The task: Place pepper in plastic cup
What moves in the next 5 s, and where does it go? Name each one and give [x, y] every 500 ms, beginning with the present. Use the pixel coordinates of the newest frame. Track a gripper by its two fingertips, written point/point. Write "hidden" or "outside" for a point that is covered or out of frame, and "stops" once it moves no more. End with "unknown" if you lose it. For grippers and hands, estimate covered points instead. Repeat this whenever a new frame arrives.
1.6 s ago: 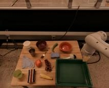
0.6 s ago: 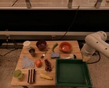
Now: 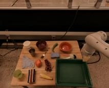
robot's right gripper: [84, 63]/[81, 52] [84, 63]/[81, 52] [81, 61]/[78, 51] [70, 55]/[66, 47] [64, 50]/[59, 43] [59, 50]/[54, 43] [56, 49]/[52, 43] [55, 48]/[51, 42] [55, 48]/[51, 43] [57, 48]/[53, 43] [57, 48]/[53, 44]

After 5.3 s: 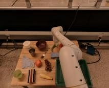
green pepper: [54, 47] [54, 47] [54, 48] [49, 55] [46, 58] [45, 58] [35, 58] [23, 62] [18, 67] [15, 70] [13, 73]
robot's right gripper: [56, 47]/[54, 45] [56, 47]/[55, 46] [55, 47]/[55, 47] [51, 53]/[51, 53] [49, 56]/[48, 56] [48, 56]/[47, 56] [37, 56]/[36, 55] [25, 59]/[24, 59] [18, 67]/[17, 67] [13, 70]/[12, 70] [14, 71]/[12, 70]

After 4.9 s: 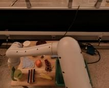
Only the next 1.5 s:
green pepper: [13, 73] [15, 73] [16, 73] [23, 73]
robot's right gripper: [13, 71]/[12, 71] [19, 71]/[11, 70] [23, 72]/[9, 69] [23, 71]/[10, 68]

